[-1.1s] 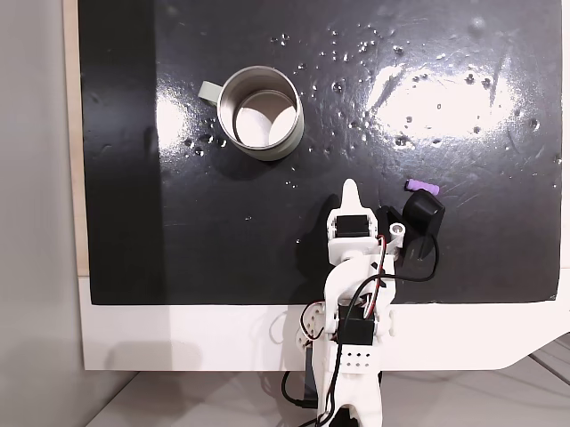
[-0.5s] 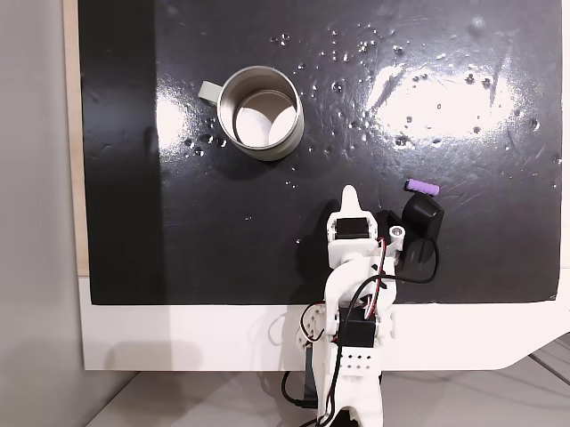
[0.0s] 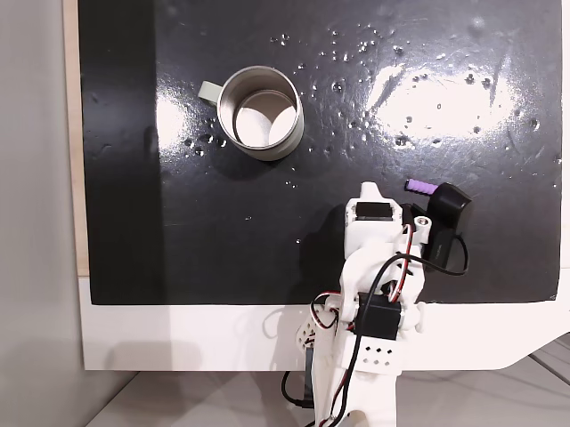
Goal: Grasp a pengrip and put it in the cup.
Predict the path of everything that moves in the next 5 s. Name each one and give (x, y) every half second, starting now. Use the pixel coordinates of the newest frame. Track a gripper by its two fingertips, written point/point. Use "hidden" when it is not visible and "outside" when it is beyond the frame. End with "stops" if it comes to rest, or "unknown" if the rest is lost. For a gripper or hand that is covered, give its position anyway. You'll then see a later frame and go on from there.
gripper: (374, 187)/(374, 187) (392, 208)/(399, 182) (400, 236)/(409, 205) (410, 238)/(417, 208) (424, 224)/(431, 195) (438, 207)/(446, 178) (431, 196)/(437, 169) (422, 194)/(424, 179) (424, 195)/(424, 195) (439, 143)/(439, 143) (371, 85)/(371, 85)

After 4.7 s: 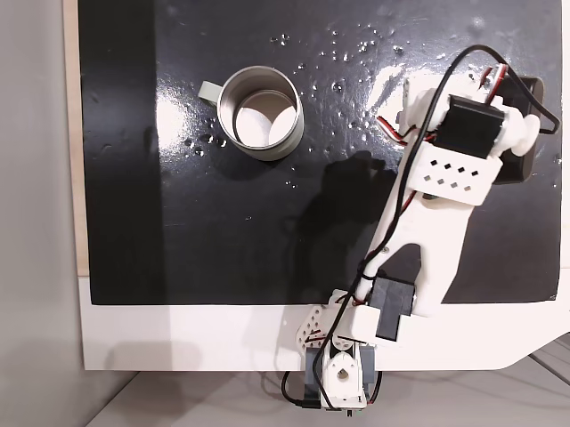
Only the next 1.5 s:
gripper: (413, 125)/(413, 125) (333, 68)/(333, 68) (267, 82)/(267, 82) (247, 89)/(240, 74)

